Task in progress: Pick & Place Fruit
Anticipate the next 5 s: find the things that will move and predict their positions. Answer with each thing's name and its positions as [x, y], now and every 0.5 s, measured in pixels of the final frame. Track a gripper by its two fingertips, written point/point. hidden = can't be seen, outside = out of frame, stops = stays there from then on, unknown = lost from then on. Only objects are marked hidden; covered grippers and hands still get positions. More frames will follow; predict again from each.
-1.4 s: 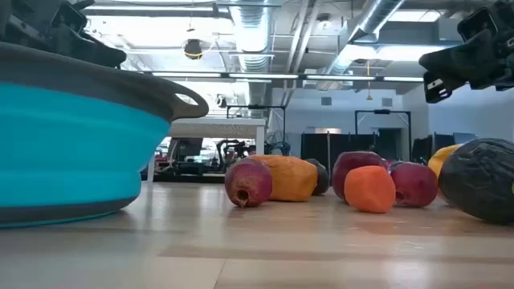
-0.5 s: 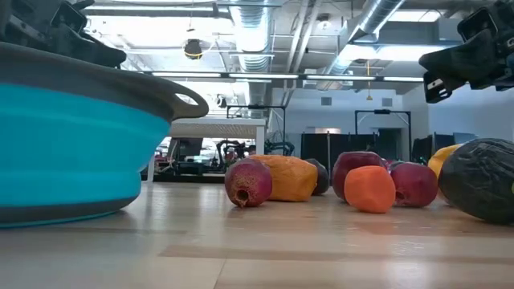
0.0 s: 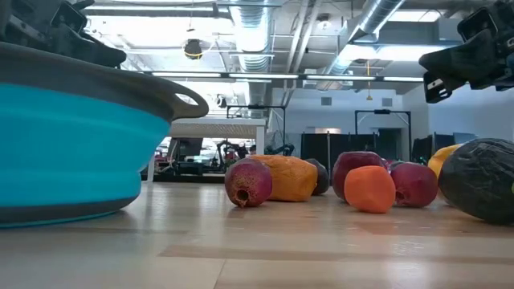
teal collapsible bowl: [71, 134] [71, 134] [71, 134] [71, 134] [71, 134] [96, 125] [152, 110] [198, 102] [245, 95] [240, 101] [240, 105]
robot's left gripper: [124, 58]/[124, 58] [123, 15]/[123, 15] [167, 25]/[167, 24] [154, 67]/[149, 60] [117, 129]/[104, 114] [133, 144]/[130, 142] [208, 58]/[208, 57] [224, 67]/[225, 66] [225, 94]/[226, 93] [218, 98]/[220, 97] [218, 99]/[220, 97]
robot's right gripper: [421, 62]/[421, 62] [421, 38]/[421, 38] [421, 7]/[421, 7] [393, 37]/[393, 37] [375, 52]/[375, 52] [362, 61]/[362, 61] [358, 56]/[358, 56] [358, 48]/[358, 48] stops

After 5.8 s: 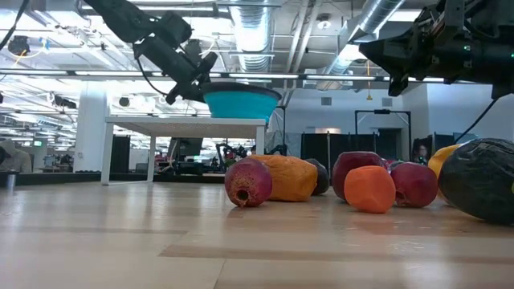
dark avocado: [313, 177] [313, 177] [313, 177] [314, 177] [315, 177] [297, 151] [266, 108] [234, 66] hidden hidden hidden
robot's left gripper: [213, 104]/[218, 99] [206, 94]/[217, 85] [202, 35]/[200, 22] [186, 69]/[181, 60] [176, 86]/[171, 76] [178, 104]/[175, 96] [184, 109]/[181, 103] [185, 105]/[182, 99] [186, 102]/[184, 95] stops
robot's right gripper: [357, 49]/[357, 49] [357, 49]/[357, 49] [337, 60]/[336, 62] [304, 137]/[302, 140] [307, 181]/[303, 178] [306, 164]/[303, 167] [235, 4]/[231, 21] [225, 64]/[232, 70] [232, 102]/[241, 105] [237, 108]/[247, 110] [235, 106]/[248, 107]

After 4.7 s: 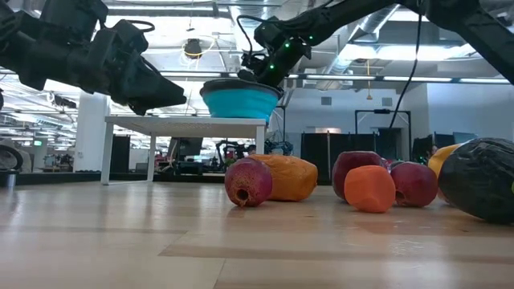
dark avocado: [399, 176] [399, 176] [399, 176] [399, 176] [399, 176] [399, 176] [399, 176] [380, 171] [304, 136] [263, 28] [237, 62]
robot's right gripper: [236, 108]/[248, 110] [233, 93]/[246, 95] [262, 71]/[269, 72] [322, 85]/[329, 88] [397, 135]/[395, 135] [405, 183]/[396, 173] [397, 193]/[390, 185] [364, 187]/[363, 183] [285, 134]/[292, 137] [249, 14]/[255, 30] [216, 61]/[227, 68]

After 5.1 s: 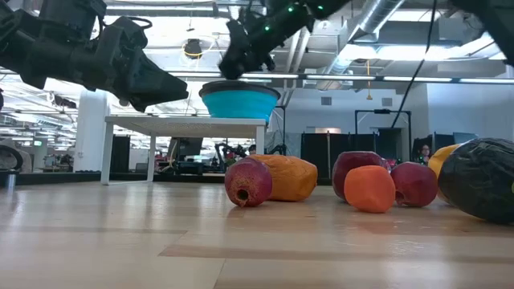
orange papaya: [281, 177] [281, 177] [281, 177] [281, 177] [281, 177] [281, 177] [281, 177] [282, 176] [271, 148] [242, 80] [225, 39]
robot's left gripper: [189, 95]/[188, 87] [189, 95]/[188, 87] [189, 95]/[188, 87] [189, 95]/[188, 88] [189, 95]/[188, 88] [227, 63]/[224, 54] [256, 134]/[241, 131] [272, 173]/[263, 176] [275, 153]/[271, 153] [240, 30]/[243, 24] [212, 64]/[216, 63]
robot's right gripper: [222, 70]/[233, 77] [244, 106]/[254, 110] [244, 107]/[255, 111] [245, 88]/[257, 90] [278, 66]/[288, 65] [329, 73]/[343, 85] [317, 79]/[331, 93] [312, 96]/[328, 107] [311, 103]/[328, 112] [311, 110]/[329, 117] [310, 109]/[328, 117]

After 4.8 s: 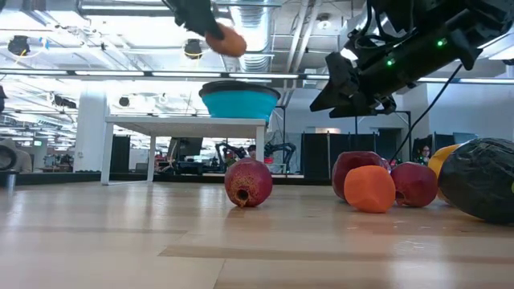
red pomegranate: [248, 182] [248, 182] [248, 182] [248, 182] [248, 182] [248, 182] [248, 182] [253, 182] [253, 182] [262, 155] [267, 22]
robot's left gripper: [217, 44]/[221, 42] [211, 88]/[213, 89] [211, 91]/[210, 94] [223, 81]/[226, 86] [259, 62]/[255, 58] [241, 94]/[208, 90] [265, 135]/[214, 142] [273, 177]/[228, 192] [273, 175]/[235, 189] [277, 149]/[252, 155] [267, 29]/[272, 21]

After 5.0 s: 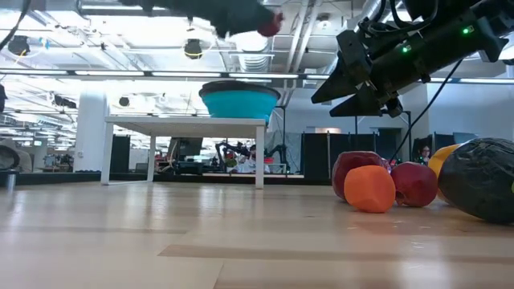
red pomegranate: [267, 22] [234, 70] hidden hidden hidden hidden hidden hidden hidden hidden hidden
red apple: [373, 174] [373, 174] [373, 174] [373, 174] [373, 174] [373, 174] [373, 174] [373, 174] [373, 174] [367, 167] [323, 113]
robot's left gripper: [267, 29]/[272, 21] [235, 74]/[244, 68] [226, 87]/[237, 85] [219, 96]/[231, 96] [217, 98]/[231, 99] [214, 85]/[230, 84] [242, 24]/[242, 11] [246, 37]/[238, 17] [249, 53]/[245, 38] [248, 53]/[245, 39] [242, 63]/[239, 52]
robot's right gripper: [313, 101]/[330, 114] [312, 101]/[329, 115] [312, 102]/[329, 115] [312, 102]/[329, 115] [312, 102]/[329, 115] [312, 102]/[329, 115] [330, 85]/[337, 96] [379, 126]/[365, 132] [393, 174]/[348, 169] [385, 184]/[357, 181] [314, 122]/[315, 131]

